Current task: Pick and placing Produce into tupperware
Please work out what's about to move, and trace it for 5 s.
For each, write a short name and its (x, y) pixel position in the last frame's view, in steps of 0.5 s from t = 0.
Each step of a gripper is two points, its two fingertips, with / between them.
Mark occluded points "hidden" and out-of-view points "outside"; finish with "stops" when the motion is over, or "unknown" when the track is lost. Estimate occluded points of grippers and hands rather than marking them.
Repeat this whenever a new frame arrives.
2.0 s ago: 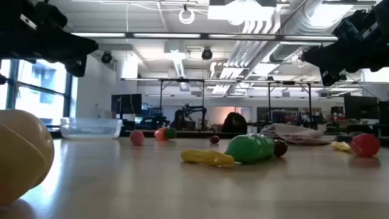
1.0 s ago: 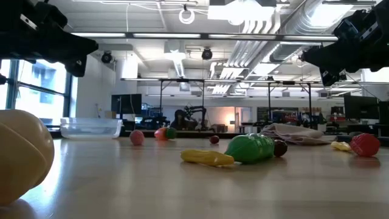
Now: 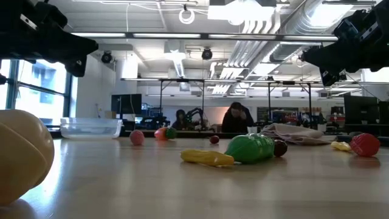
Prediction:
robot's left gripper: (99, 47)/(98, 46) (99, 47)/(98, 46) (99, 47)/(98, 46) (99, 47)/(98, 46) (99, 46)/(99, 45) (102, 41)/(102, 40) outside (128, 12)/(129, 11) (131, 85)/(132, 84) (124, 99)/(125, 99) (107, 115)/(108, 115)
robot's right gripper: (304, 59)/(304, 59) (304, 59)/(304, 59) (304, 59)/(304, 59) (304, 59)/(304, 59) (302, 59)/(302, 59) (300, 45)/(300, 45) (306, 17)/(306, 17) (305, 20)/(305, 20) (302, 32)/(302, 32) (300, 43)/(300, 43) (301, 50)/(301, 50)

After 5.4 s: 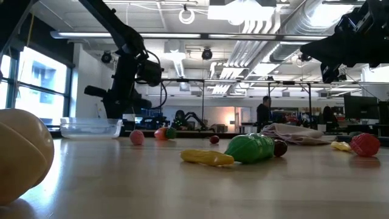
clear plastic tupperware: (91, 128) (104, 128) (117, 129) (139, 129) (156, 130) (162, 130) stops
pink toy fruit: (137, 137) (137, 137) (137, 137) (144, 139) (144, 141) stops
robot's left gripper: (108, 126)/(109, 126) (118, 136)/(119, 136) (134, 138)/(135, 138) (167, 132)/(168, 132) (183, 124)/(184, 122) (197, 119)/(199, 118) (189, 124)/(190, 123) (192, 118)/(193, 117) (191, 64)/(191, 63) (144, 45)/(144, 44) (131, 49)/(131, 49)

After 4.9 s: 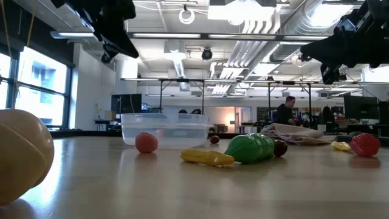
robot's left gripper: (136, 55)/(135, 55) (116, 41)/(115, 40) (120, 44)/(119, 43) (159, 60)/(160, 59) (152, 98)/(154, 97) (152, 101)/(154, 101) (153, 101)/(154, 101) (162, 100)/(163, 100) (154, 101)/(155, 101) (163, 114)/(164, 114) (165, 123)/(166, 123)
robot's right gripper: (301, 50)/(301, 50) (301, 53)/(301, 54) (301, 54)/(301, 54) (301, 57)/(301, 57) (302, 65)/(302, 65) (312, 41)/(312, 41) (295, 51)/(295, 51) stops

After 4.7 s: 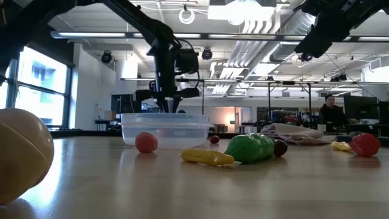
orange toy carrot with green top: (165, 134) (165, 134) (165, 134) (165, 134) (165, 134) (165, 134) (165, 134) (165, 134) (162, 111) (168, 82) (170, 84)
robot's left gripper: (166, 123)/(167, 123) (164, 123)/(166, 123) (157, 123)/(166, 122) (155, 134)/(169, 133) (154, 138)/(168, 137) (155, 137)/(164, 137) (154, 137)/(164, 137) (154, 137)/(164, 137) (152, 113)/(162, 114) (157, 86)/(171, 89) (159, 91)/(173, 94)

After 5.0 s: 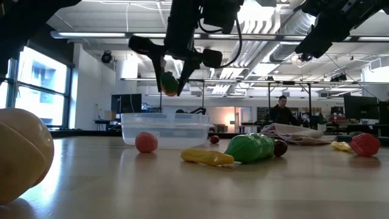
orange toy carrot with green top: (170, 84) (173, 98) (177, 113) (180, 124) (177, 131) stops
robot's left gripper: (159, 91)/(173, 94) (159, 113)/(173, 118) (168, 117)/(182, 121) (168, 127)/(182, 131) (164, 125)/(185, 132) (166, 105)/(190, 111) (178, 94)/(189, 95) (196, 96)/(201, 96) (199, 37)/(201, 31) (144, 55)/(151, 51) (141, 57)/(153, 49)

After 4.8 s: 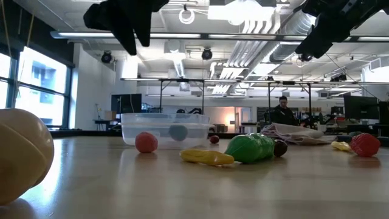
pink toy fruit: (146, 142) (146, 142) (146, 142) (146, 142) (148, 142) (153, 142) (159, 142) stops
robot's left gripper: (138, 54)/(149, 47) (150, 73)/(163, 66) (148, 109)/(165, 104) (145, 122)/(163, 119) (144, 131)/(162, 130) (147, 132)/(165, 130) (147, 132)/(174, 129) (156, 140)/(180, 138) (155, 148)/(178, 147) (157, 148)/(173, 147) (156, 149)/(171, 148)

